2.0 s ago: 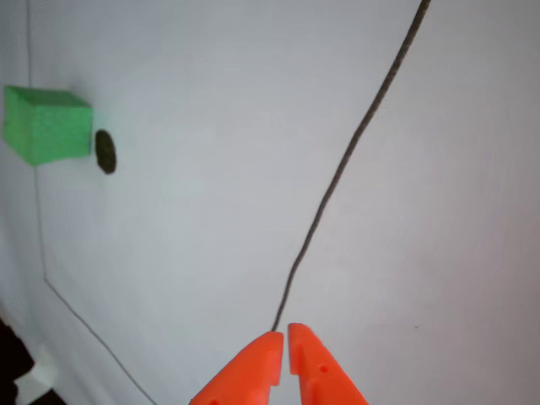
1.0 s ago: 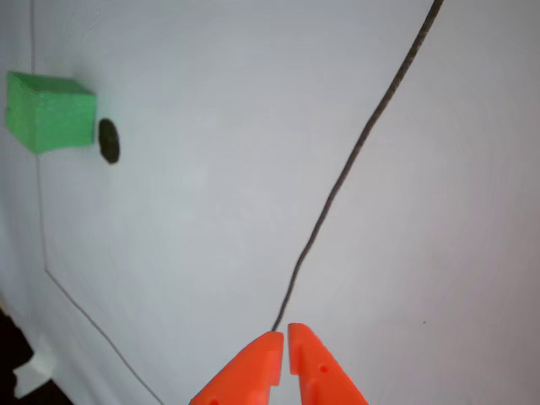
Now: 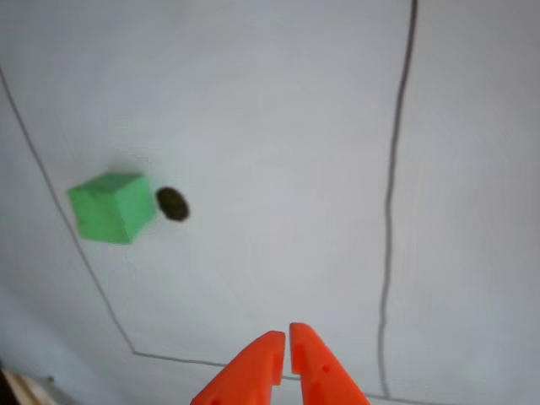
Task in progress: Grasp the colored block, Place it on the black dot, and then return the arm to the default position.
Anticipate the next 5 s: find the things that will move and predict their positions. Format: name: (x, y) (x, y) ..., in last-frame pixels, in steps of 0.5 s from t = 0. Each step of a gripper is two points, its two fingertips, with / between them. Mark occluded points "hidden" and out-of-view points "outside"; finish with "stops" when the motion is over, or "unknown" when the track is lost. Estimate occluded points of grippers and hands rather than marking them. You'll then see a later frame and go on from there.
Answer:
green block: (111, 208) (140, 256) (176, 295) (240, 291) (268, 311) (239, 307) (185, 301) (148, 325) (130, 340) (155, 348) (247, 343)
orange gripper: (278, 332)/(297, 324) (278, 332)/(297, 324) (278, 333)/(297, 324) (278, 333)/(296, 325) (278, 333)/(296, 325) (178, 334)/(296, 324) (48, 343)/(296, 324) (14, 353)/(296, 325) (14, 353)/(296, 326) (73, 339)/(295, 326) (181, 337)/(296, 326)

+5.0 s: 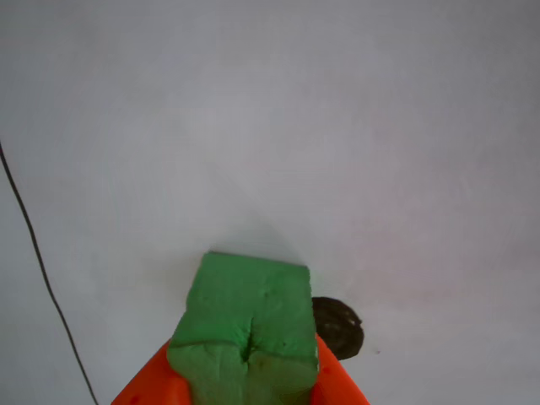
green block: (247, 343) (247, 343) (248, 343) (248, 343) (248, 343) (244, 344) (224, 339) (216, 298) (225, 212) (175, 173) (64, 187)
orange gripper: (181, 337)/(296, 326) (181, 337)/(296, 326) (182, 337)/(296, 326) (182, 337)/(296, 326) (182, 337)/(296, 326) (175, 334)/(296, 326) (126, 332)/(298, 325) (36, 366)/(297, 323) (0, 380)/(296, 324) (89, 339)/(298, 325) (246, 331)/(298, 324)

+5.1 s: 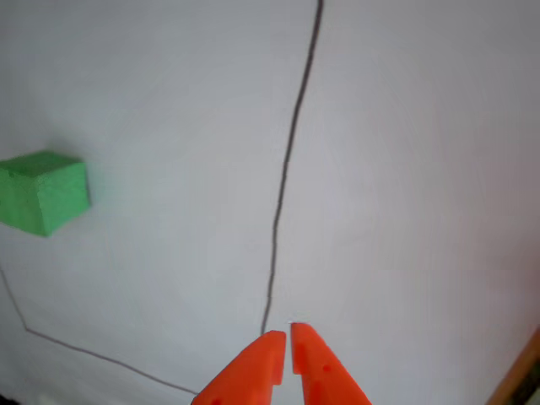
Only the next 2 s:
green block: (40, 192) (73, 177) (122, 192) (157, 205) (126, 181)

